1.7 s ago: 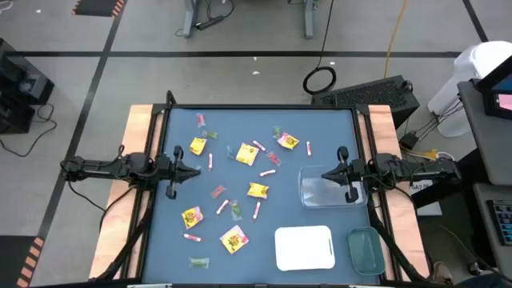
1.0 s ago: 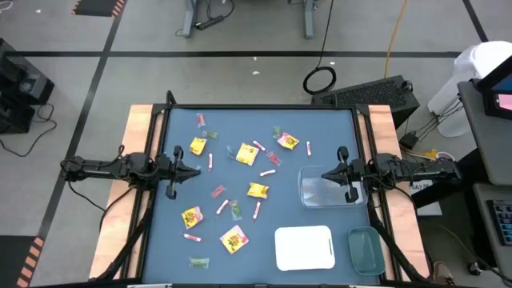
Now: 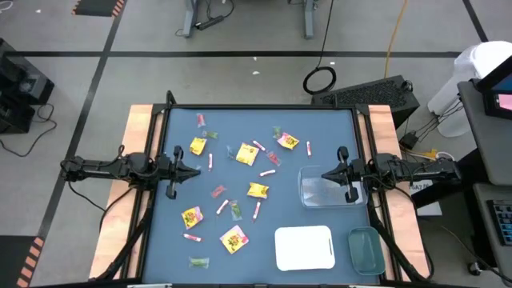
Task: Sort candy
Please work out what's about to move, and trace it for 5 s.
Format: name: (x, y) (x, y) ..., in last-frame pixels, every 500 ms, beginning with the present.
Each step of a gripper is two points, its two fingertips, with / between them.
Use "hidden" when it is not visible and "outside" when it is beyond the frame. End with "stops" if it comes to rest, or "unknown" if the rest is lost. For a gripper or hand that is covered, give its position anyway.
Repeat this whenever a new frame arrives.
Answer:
robot's left gripper: (200, 174)/(200, 174) (200, 174)/(200, 174) (200, 174)/(200, 174) (200, 174)/(200, 174) (200, 174)/(200, 174) (200, 174)/(200, 174) (200, 174)/(200, 174) (200, 174)/(200, 174) (199, 171)/(199, 171) (192, 162)/(192, 162) (185, 152)/(185, 152)

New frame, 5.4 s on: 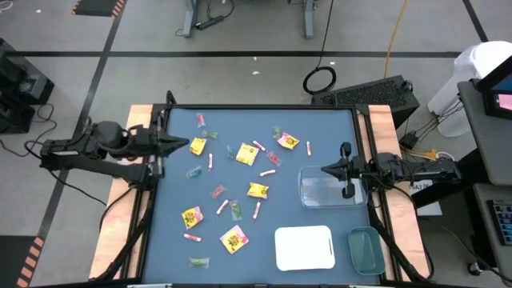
pink candy roll: (210, 162) (210, 162) (210, 162) (210, 162) (210, 162) (210, 162) hidden hidden hidden (226, 163) (238, 171)
robot's left gripper: (193, 142)/(193, 142) (212, 153)/(212, 153) (214, 153)/(214, 153) (209, 148)/(213, 153) (208, 152)/(218, 158) (206, 159)/(217, 163) (207, 161)/(217, 164) (212, 161)/(214, 162) (215, 160)/(218, 161) (225, 162)/(226, 164) (237, 171)/(238, 174)
robot's right gripper: (321, 169)/(321, 169) (336, 151)/(336, 151) (336, 133)/(336, 133) (305, 149)/(305, 149) (293, 154)/(293, 154) (290, 156)/(290, 156) (289, 157)/(289, 157) (289, 157)/(289, 157) (287, 160)/(287, 160) (271, 163)/(271, 163) (257, 176)/(258, 166)

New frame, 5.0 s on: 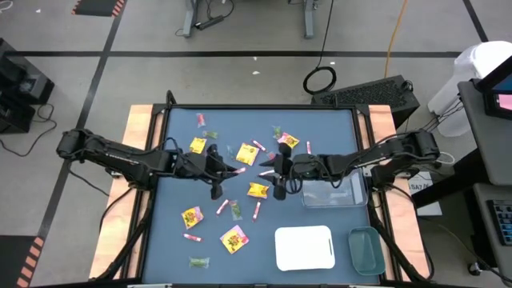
pink candy roll: (238, 171) (240, 175) (240, 177) (239, 178) (241, 180) (252, 180) (275, 178) (283, 172) stops
robot's left gripper: (237, 171)/(238, 174) (240, 174)/(240, 177) (240, 177)/(240, 180) (240, 177)/(240, 180) (239, 177)/(239, 184) (237, 174)/(238, 189) (236, 179)/(237, 194) (236, 187)/(235, 202) stops
robot's right gripper: (257, 176)/(258, 166) (245, 183)/(246, 168) (240, 184)/(240, 173) (242, 182)/(242, 177) (242, 181)/(242, 178) (254, 180)/(254, 178) (282, 180)/(282, 178) (287, 173)/(287, 170) stops

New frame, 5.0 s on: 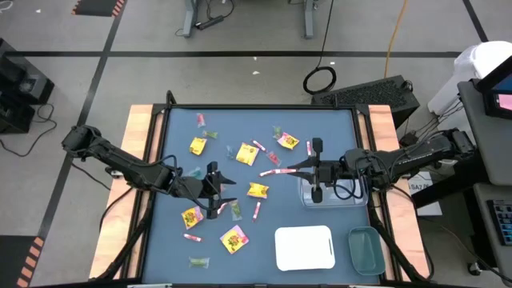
pink candy roll: (285, 170) (285, 170) (285, 170) (285, 172) (286, 174) (288, 178) (300, 186) (316, 187) (315, 180) stops
robot's left gripper: (236, 184)/(236, 199) (236, 184)/(236, 199) (236, 184)/(236, 199) (236, 184)/(236, 199) (236, 184)/(236, 199) (236, 184)/(236, 199) (236, 184)/(236, 199) (236, 182)/(237, 197) (235, 178)/(237, 193) (246, 189)/(248, 203) (255, 197)/(258, 211)
robot's right gripper: (287, 172)/(287, 169) (287, 172)/(287, 169) (287, 171)/(287, 169) (287, 175)/(287, 173) (287, 175)/(287, 173) (288, 181)/(288, 178) (302, 188)/(301, 184) (312, 193)/(311, 189) (317, 192)/(317, 189) (311, 184)/(311, 180) (304, 184)/(304, 180)

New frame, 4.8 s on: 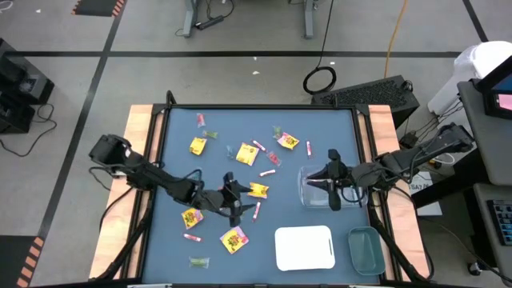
pink candy roll: (257, 210) (257, 210) (257, 210) (257, 210) (257, 211) (255, 211) (253, 210) (254, 212) (254, 214) (256, 207) (257, 200)
robot's left gripper: (253, 192)/(256, 206) (256, 201)/(259, 215) (256, 203)/(260, 216) (255, 205)/(257, 218) (254, 210)/(255, 215) (256, 208)/(256, 212) (250, 204)/(250, 206) (252, 207)/(254, 218) (252, 212)/(252, 215) (254, 207)/(254, 210) (256, 199)/(256, 203)
robot's right gripper: (306, 183)/(306, 180) (301, 184)/(301, 180) (301, 184)/(301, 181) (301, 185)/(301, 181) (301, 185)/(301, 181) (297, 184)/(297, 180) (285, 191)/(286, 187) (284, 192)/(284, 188) (284, 192)/(284, 188) (281, 196)/(282, 192) (270, 205)/(271, 196)

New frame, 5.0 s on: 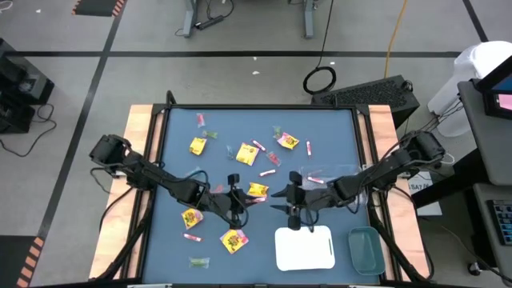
pink candy roll: (257, 200) (257, 201) (257, 202) (264, 203) (272, 203) (276, 203) (275, 201) (273, 204) stops
robot's left gripper: (256, 199)/(256, 203) (256, 200)/(256, 203) (256, 200)/(256, 203) (256, 199)/(256, 207) (241, 194)/(242, 205) (239, 197)/(240, 208) (237, 209)/(237, 221) stops
robot's right gripper: (270, 205)/(271, 196) (260, 206)/(261, 194) (259, 203)/(259, 200) (259, 202)/(259, 200) (276, 207)/(276, 204) (278, 203)/(278, 200) (277, 199)/(277, 196) (276, 206)/(277, 203) stops

